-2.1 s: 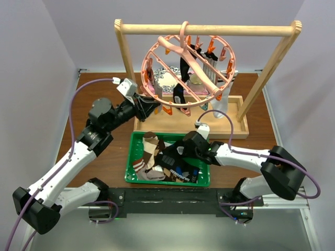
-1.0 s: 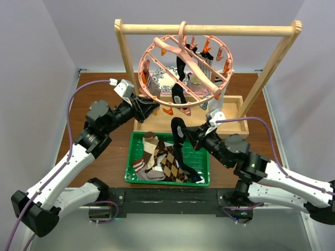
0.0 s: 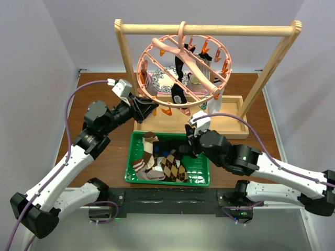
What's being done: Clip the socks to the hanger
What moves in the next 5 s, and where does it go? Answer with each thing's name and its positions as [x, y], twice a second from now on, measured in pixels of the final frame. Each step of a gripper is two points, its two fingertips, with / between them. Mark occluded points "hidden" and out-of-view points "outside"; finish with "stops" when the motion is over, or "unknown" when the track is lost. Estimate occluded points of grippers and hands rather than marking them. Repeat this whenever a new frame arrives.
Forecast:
black sock with blue and white markings: [173, 148] [169, 149] [168, 148] [167, 148] [167, 148] [167, 148] [168, 146] [169, 142] [169, 141] [169, 140] [168, 138]
robot's right gripper: [189, 136]/[189, 136] [171, 149]/[183, 136] [162, 154]/[170, 142] [158, 149]/[161, 144] [159, 146]/[162, 143] [157, 149]/[162, 142] [161, 141]/[161, 141] [165, 134]/[165, 134] [160, 129]/[160, 129] [155, 123]/[155, 123] [153, 122]/[153, 122]

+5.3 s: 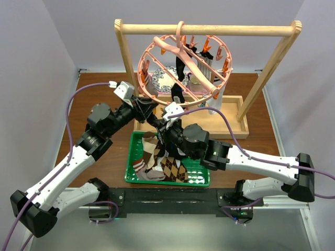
black sock with blue and white markings: [168, 137] [167, 135] [166, 134] [166, 133] [166, 131] [166, 129] [170, 132] [168, 131] [164, 128] [159, 123] [159, 123]
robot's left gripper: [155, 100]/[157, 102] [155, 100]/[157, 101] [154, 99]/[156, 101] [154, 99]/[156, 101] [149, 97]/[158, 102] [131, 99]/[148, 107] [125, 106]/[142, 114] [128, 111]/[145, 119] [130, 112]/[146, 123] [127, 113]/[144, 123] [124, 112]/[141, 122]
robot's right gripper: [154, 120]/[154, 120] [152, 120]/[152, 120] [150, 115]/[150, 115] [149, 113]/[149, 113] [151, 113]/[151, 113] [144, 110]/[150, 106] [146, 114]/[167, 99] [162, 138]/[177, 120] [174, 161]/[189, 148] [160, 130]/[169, 125] [158, 108]/[170, 102]

